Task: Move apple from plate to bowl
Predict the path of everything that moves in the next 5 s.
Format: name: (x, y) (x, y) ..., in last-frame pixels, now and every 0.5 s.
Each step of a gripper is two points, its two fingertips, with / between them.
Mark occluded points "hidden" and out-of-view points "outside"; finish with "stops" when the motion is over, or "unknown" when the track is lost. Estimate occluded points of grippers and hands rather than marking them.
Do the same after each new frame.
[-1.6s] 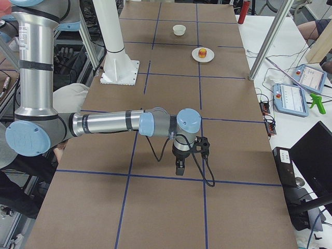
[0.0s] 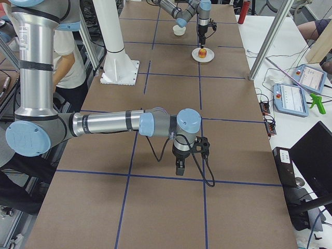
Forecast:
red-yellow apple: (202, 53) (202, 53) (202, 53) (200, 49) (196, 41) (191, 34) (186, 28) (180, 25) (179, 25) (179, 27) (180, 29)
right gripper: (202, 49)/(202, 44) (203, 52)/(202, 47) (204, 55)/(202, 51) (202, 53)/(200, 49) (196, 45)/(195, 41) (191, 37)/(190, 33) (186, 31)/(185, 27) (180, 28)/(179, 25) (178, 28)/(177, 25) (179, 30)/(178, 26) (180, 31)/(179, 27)

